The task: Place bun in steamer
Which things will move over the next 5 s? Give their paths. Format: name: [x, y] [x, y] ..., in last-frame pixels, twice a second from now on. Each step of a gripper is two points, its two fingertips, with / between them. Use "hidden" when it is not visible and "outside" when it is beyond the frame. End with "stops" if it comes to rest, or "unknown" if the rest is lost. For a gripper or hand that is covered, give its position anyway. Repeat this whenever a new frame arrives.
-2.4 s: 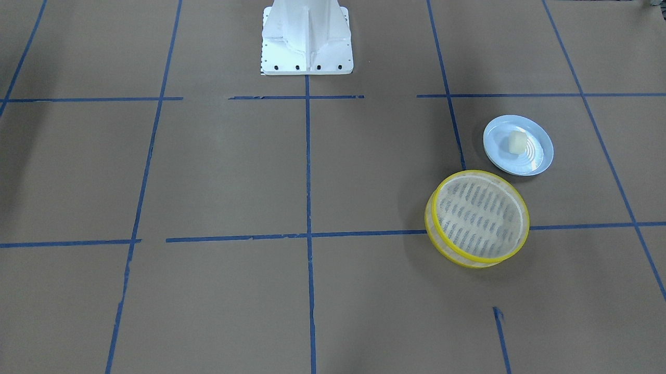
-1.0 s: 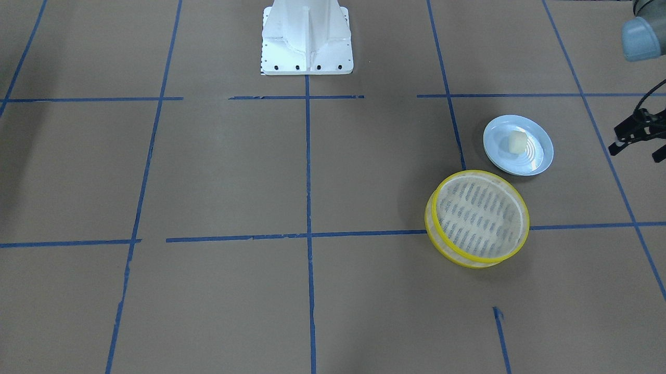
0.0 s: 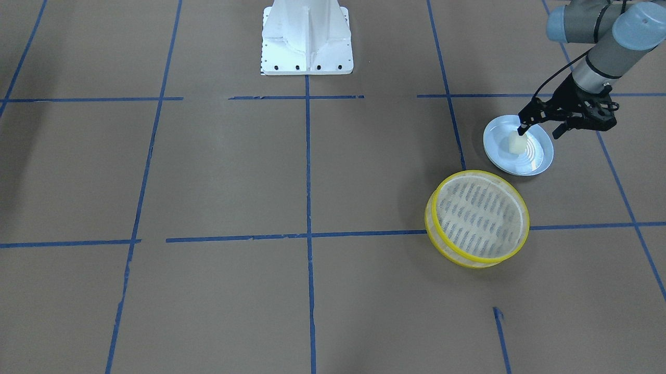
white bun: [517, 142] [517, 142] [517, 142] [517, 144] [518, 148] [521, 158] [511, 190] [495, 216] [483, 215] [478, 214] [475, 213]
robot's left gripper: [552, 138]/[519, 134] [534, 137]/[503, 134] [531, 142]/[502, 139] [527, 146]/[501, 144] [518, 147]/[507, 145] [522, 151]/[513, 149] [508, 194]/[498, 193] [497, 219]/[487, 220] [483, 215]/[473, 216] [475, 211]/[466, 212] [478, 209]/[461, 211]

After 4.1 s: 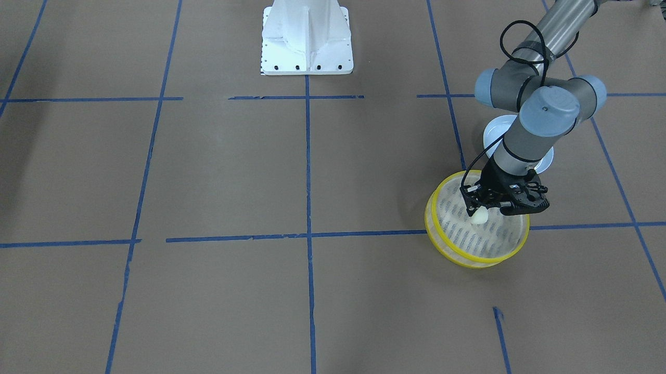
robot's left gripper: [479, 213]/[470, 214] [474, 210]/[465, 211] [481, 208]/[459, 210] [489, 205]/[454, 207] [499, 200]/[463, 203] [581, 201]/[540, 202] outside/[663, 176] outside outside outside outside

